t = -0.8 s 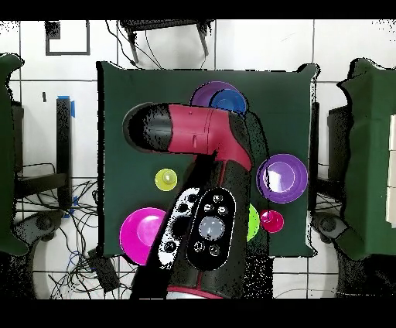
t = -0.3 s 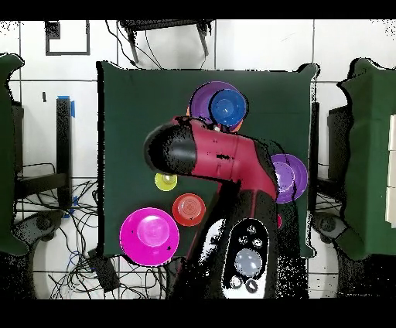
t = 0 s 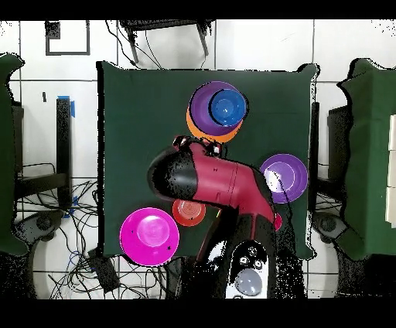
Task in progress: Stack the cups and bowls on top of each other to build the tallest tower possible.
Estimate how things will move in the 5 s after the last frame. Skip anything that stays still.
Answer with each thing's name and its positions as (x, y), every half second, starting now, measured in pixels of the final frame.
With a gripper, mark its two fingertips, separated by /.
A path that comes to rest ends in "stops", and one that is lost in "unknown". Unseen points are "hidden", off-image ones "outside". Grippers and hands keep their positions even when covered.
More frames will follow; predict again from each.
lime green bowl: (238, 221) (238, 221) (238, 221) (238, 221) (239, 221) (240, 224) (241, 225) (241, 225) (242, 227) (244, 229) (237, 230)
gripper: (200, 135)/(214, 139) (198, 164)/(211, 167) (206, 172)/(218, 175) (214, 177)/(226, 181) (219, 189)/(230, 193) (221, 201)/(232, 205) (222, 204)/(233, 208) (224, 208)/(234, 213) (224, 212)/(234, 217) (227, 217)/(227, 217) (219, 219)/(219, 219)

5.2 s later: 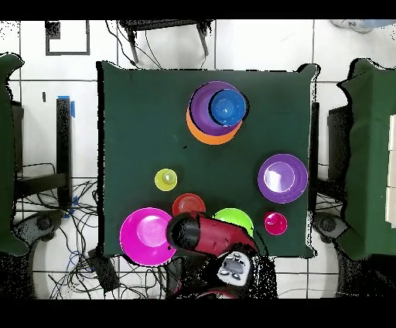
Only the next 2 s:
lime green bowl: (232, 230) (219, 201) (223, 173) (211, 175) (213, 152)
gripper: (212, 221)/(212, 221) (199, 194)/(199, 194) (201, 164)/(201, 164) (195, 165)/(195, 165) (199, 140)/(199, 140)

